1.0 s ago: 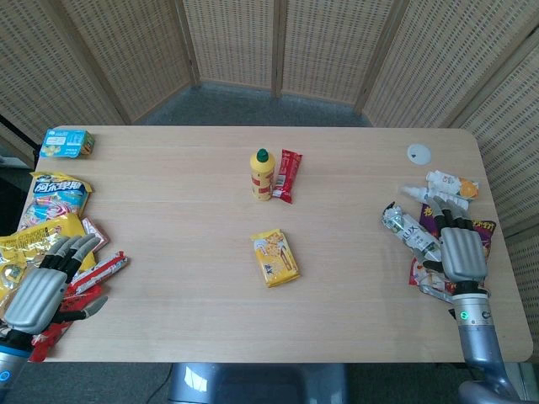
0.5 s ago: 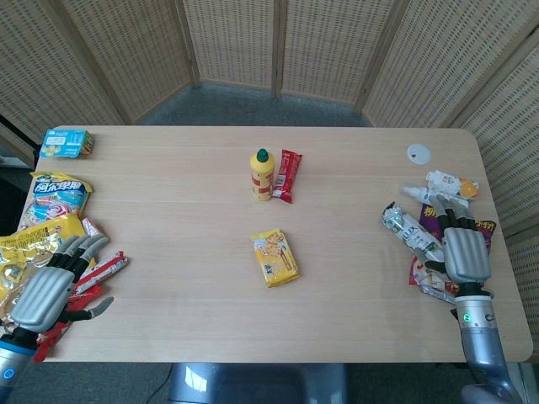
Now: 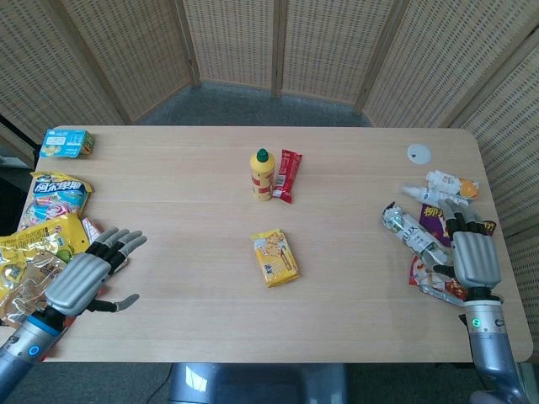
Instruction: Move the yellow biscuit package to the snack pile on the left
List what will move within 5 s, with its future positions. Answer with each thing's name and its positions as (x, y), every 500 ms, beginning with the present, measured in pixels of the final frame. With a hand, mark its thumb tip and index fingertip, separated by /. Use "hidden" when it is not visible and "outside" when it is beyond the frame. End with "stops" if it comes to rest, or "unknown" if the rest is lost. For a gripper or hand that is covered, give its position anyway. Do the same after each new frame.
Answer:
left robot hand: (138, 295)/(146, 238) (173, 291)/(188, 239) (207, 286)/(226, 240) (232, 282)/(252, 240) (252, 279)/(273, 240) (266, 274)/(287, 238) (269, 269)/(292, 242) (267, 266)/(292, 241) (266, 269)/(295, 235) (260, 269)/(292, 233) (262, 269)/(299, 236)
right robot hand: (424, 253)/(440, 200) (434, 255)/(452, 201) (448, 258)/(466, 202) (460, 260)/(479, 204) (472, 260)/(493, 205) (489, 262)/(514, 207) (497, 261)/(527, 207) (498, 261)/(530, 207) (498, 261)/(529, 207) (504, 262)/(537, 211) (513, 263)/(537, 213)

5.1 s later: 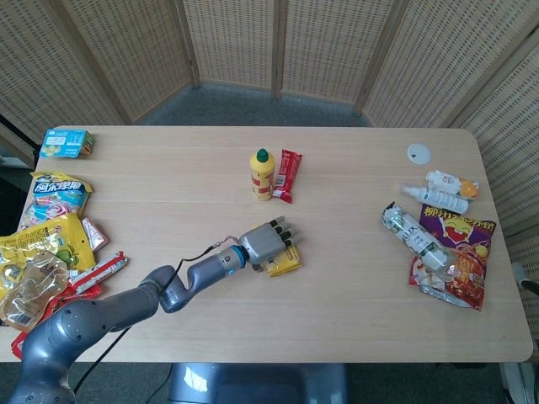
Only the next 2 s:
yellow biscuit package: (277, 248) (263, 245) (251, 234) (184, 208) (108, 209)
left robot hand: (263, 269)/(301, 237) (251, 261)/(278, 235) (240, 250)/(266, 219) (174, 228)/(195, 184) (101, 239)/(115, 183)
right robot hand: (515, 263)/(537, 214) (505, 261)/(532, 209) (490, 258)/(520, 205) (466, 255)/(491, 202) (458, 256)/(481, 202)

